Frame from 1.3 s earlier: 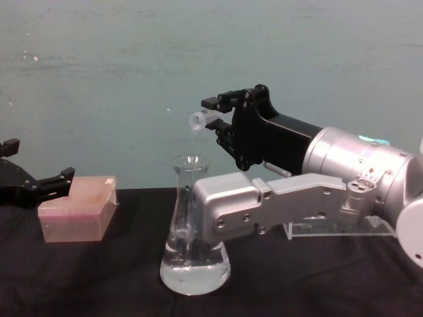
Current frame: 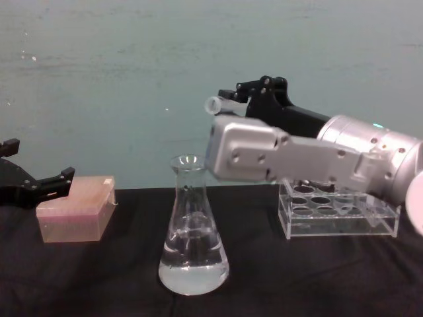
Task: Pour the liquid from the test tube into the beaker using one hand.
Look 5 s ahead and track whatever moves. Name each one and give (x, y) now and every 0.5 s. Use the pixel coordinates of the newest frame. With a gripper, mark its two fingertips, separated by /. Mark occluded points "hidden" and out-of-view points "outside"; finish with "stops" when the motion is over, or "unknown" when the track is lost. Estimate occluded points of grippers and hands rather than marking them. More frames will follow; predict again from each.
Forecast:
clear plastic test tube: (237, 108) (254, 105) (266, 110) (279, 127) (289, 141) (292, 152) (293, 160) (294, 164) (296, 165) (297, 172) (298, 184)
right gripper: (221, 94)/(221, 115) (242, 90)/(234, 107) (259, 88)/(246, 104) (275, 104)/(261, 117) (286, 117)/(272, 130) (290, 128)/(275, 140) (291, 137)/(277, 148) (292, 141)/(278, 152) (294, 142)/(280, 153) (297, 140)/(276, 157) (302, 136)/(270, 163)

